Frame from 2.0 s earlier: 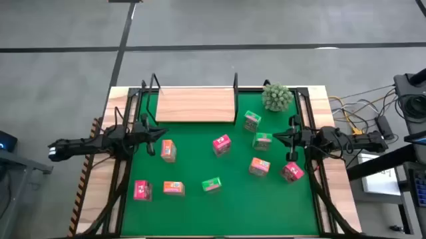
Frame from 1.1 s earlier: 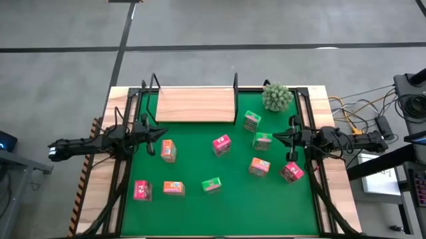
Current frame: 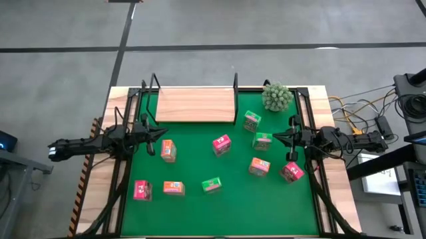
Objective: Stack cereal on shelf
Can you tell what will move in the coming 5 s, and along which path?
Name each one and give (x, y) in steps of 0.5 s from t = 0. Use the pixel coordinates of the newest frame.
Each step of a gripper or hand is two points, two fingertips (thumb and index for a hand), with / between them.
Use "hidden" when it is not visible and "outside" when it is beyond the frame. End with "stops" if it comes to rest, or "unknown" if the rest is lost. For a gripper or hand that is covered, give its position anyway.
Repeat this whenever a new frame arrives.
robot's left gripper: (169, 129)/(169, 129) (169, 129)/(169, 129) (164, 124)/(164, 124) (157, 118)/(157, 118) (163, 117)/(163, 117) (163, 114)/(163, 114) (174, 122)/(174, 122) stops
robot's right gripper: (269, 137)/(269, 137) (269, 137)/(269, 137) (270, 138)/(270, 138) (270, 144)/(270, 144) (264, 139)/(264, 139) (254, 131)/(254, 131) (251, 130)/(251, 129) (264, 132)/(264, 132) (258, 132)/(259, 130) (260, 138)/(262, 130) (261, 140)/(264, 131)

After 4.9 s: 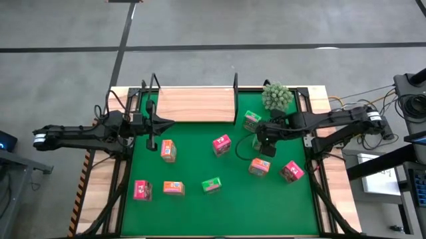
green cereal box: (262, 141) (262, 141) (262, 141) (262, 141) (252, 133) (229, 116) (210, 97) (200, 90) (201, 92) (209, 95) (214, 96)
robot's left gripper: (175, 122)/(175, 122) (176, 123)/(176, 123) (177, 123)/(177, 123) (177, 123)/(177, 123) (176, 121)/(176, 121) (166, 119)/(166, 119) (165, 119)/(165, 119) (161, 120)/(161, 120) (159, 119)/(159, 119) stops
robot's right gripper: (261, 138)/(264, 130) (263, 143)/(265, 131) (262, 143)/(263, 134) (261, 141)/(262, 136) (258, 131)/(259, 126) (239, 116)/(240, 110) (216, 93)/(217, 87) (204, 88)/(204, 83) (202, 93)/(202, 88) (202, 93)/(203, 84) (204, 97)/(204, 91)

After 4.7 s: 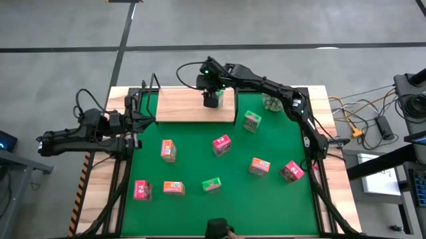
hand on the left: outside outside outside outside outside outside outside (188, 236)/(194, 224) (187, 233)/(194, 219) (185, 232)/(190, 218) (180, 233)/(182, 218)
robot's left gripper: (157, 118)/(157, 118) (159, 119)/(159, 119) (164, 118)/(164, 118) (173, 116)/(173, 116) (197, 102)/(197, 102) (214, 89)/(214, 91) (220, 86)/(218, 94) (219, 91)/(218, 96) (219, 84)/(216, 96) (217, 87)/(215, 97) (216, 89)/(214, 96)
robot's right gripper: (202, 93)/(203, 84) (209, 106)/(209, 104) (203, 118)/(203, 118) (215, 131)/(215, 130) (230, 126)/(230, 126) (235, 127)/(235, 127) (239, 124)/(239, 124) stops

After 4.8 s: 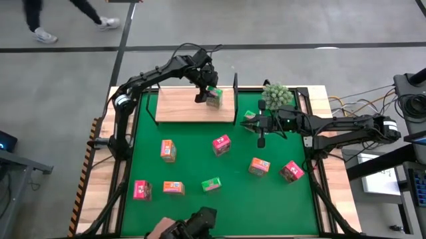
green cereal box: (214, 97) (205, 93) (196, 89) (189, 86) (183, 85) (176, 86) (174, 86) stops
hand on the left: (184, 233)/(188, 220) (174, 233)/(173, 215) (163, 234)/(158, 210) (157, 234)/(149, 207) outside outside outside outside outside outside outside
robot's left gripper: (216, 89)/(214, 97) (215, 88)/(213, 94) (198, 79)/(197, 85) (190, 79)/(190, 83) (184, 78)/(184, 83) (175, 78)/(176, 83) stops

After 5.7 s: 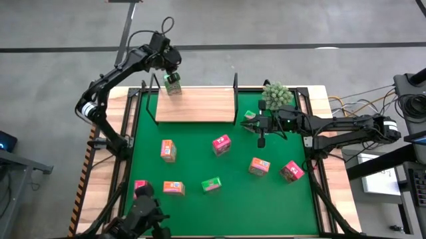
robot's left gripper: (177, 65)/(178, 66) (177, 73)/(177, 73) (178, 74)/(178, 74) (178, 70)/(178, 70) (192, 91)/(192, 91) (186, 105)/(186, 105) (180, 105)/(180, 105) (181, 108)/(181, 108) stops
robot's right gripper: (240, 124)/(240, 123) (240, 124)/(240, 123) (240, 124)/(240, 123) (240, 124)/(240, 123) (239, 121)/(239, 121) (238, 119)/(239, 119) (228, 119)/(228, 119) (226, 129)/(226, 129) (220, 135)/(220, 130) (220, 146)/(218, 135) (223, 147)/(221, 137)

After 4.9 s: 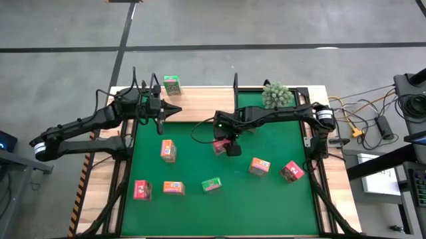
pink cereal box: (222, 145) (222, 144) (214, 138) (204, 111) (199, 94) (199, 90) (201, 91) (201, 91) (201, 91) (196, 90) (196, 90)
hand on the right: outside outside outside outside (226, 237)/(222, 222) (226, 234)/(223, 216) (227, 235)/(223, 219) (229, 238)/(228, 228) (234, 238)/(236, 229) (231, 237)/(230, 226) outside
robot's left gripper: (182, 108)/(182, 108) (182, 108)/(182, 108) (182, 108)/(182, 108) (180, 106)/(180, 106) (174, 98)/(174, 98) stops
robot's right gripper: (223, 147)/(221, 137) (222, 146)/(221, 138) (215, 140)/(215, 133) (205, 110)/(205, 103) (197, 91)/(198, 85) (199, 88)/(200, 81) (199, 89)/(200, 81) (202, 94)/(203, 86) (212, 92)/(212, 91) (205, 87)/(205, 87) (201, 103)/(201, 102)

